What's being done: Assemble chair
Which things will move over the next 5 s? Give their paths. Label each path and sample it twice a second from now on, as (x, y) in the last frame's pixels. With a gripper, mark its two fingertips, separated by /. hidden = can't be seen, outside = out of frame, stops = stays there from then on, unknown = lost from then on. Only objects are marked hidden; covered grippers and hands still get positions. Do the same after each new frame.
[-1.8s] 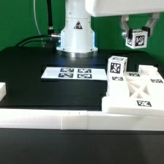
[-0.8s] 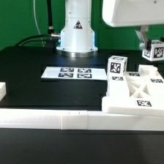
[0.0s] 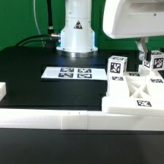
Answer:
white cube nut with tags: (154, 61) (154, 63) (154, 65) (155, 66) (157, 66) stops
partly assembled white chair: (138, 90) (137, 91) (136, 91) (139, 92) (144, 91) (145, 91) stops
gripper: (148, 59)/(161, 58) (147, 64)/(160, 62) (147, 64)/(161, 62) (147, 64)/(161, 63) (149, 63)/outside (151, 63)/outside (154, 63)/outside (145, 61)/outside (143, 62)/outside (147, 64)/outside (146, 65)/outside

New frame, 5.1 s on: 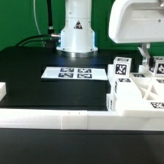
gripper: (151, 65)/outside (154, 65)/outside (153, 65)/outside (153, 64)/outside (153, 64)/(161, 66) (153, 63)/(160, 67) (147, 62)/outside (141, 63)/outside (142, 65)/outside (150, 67)/outside (151, 66)/outside

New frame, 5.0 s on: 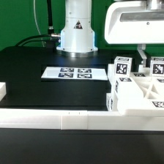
gripper: (151, 66)/outside (151, 66)/outside (152, 66)/(163, 68) (157, 65)/(160, 67) (157, 65)/(159, 68) (152, 65)/outside (145, 64)/outside (142, 63)/outside (139, 65)/outside (148, 65)/(163, 65) (151, 65)/outside

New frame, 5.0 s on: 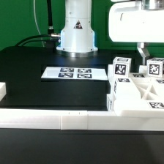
gripper: (151, 65)/outside (153, 65)/outside (157, 65)/(162, 67) (155, 64)/outside (149, 65)/outside (140, 67)/outside (140, 65)/outside (146, 66)/outside (150, 66)/outside (154, 66)/outside (156, 66)/outside

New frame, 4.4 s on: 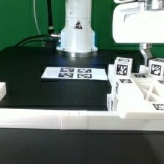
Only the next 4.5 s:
white cube nut with tags: (158, 68) (158, 68) (158, 68) (158, 68) (157, 68) (157, 68) (157, 68) (157, 68) (152, 68) (149, 67)
partly assembled white chair: (147, 92) (147, 92) (146, 93) (146, 93) (145, 91) (145, 91) (144, 90) (142, 89) (132, 89) (129, 89)
gripper: (154, 66)/outside (155, 66)/outside (162, 66)/outside (156, 66)/outside (150, 67)/outside (144, 66)/outside (141, 68)/outside (149, 69)/outside (143, 69)/(158, 70) (139, 64)/outside

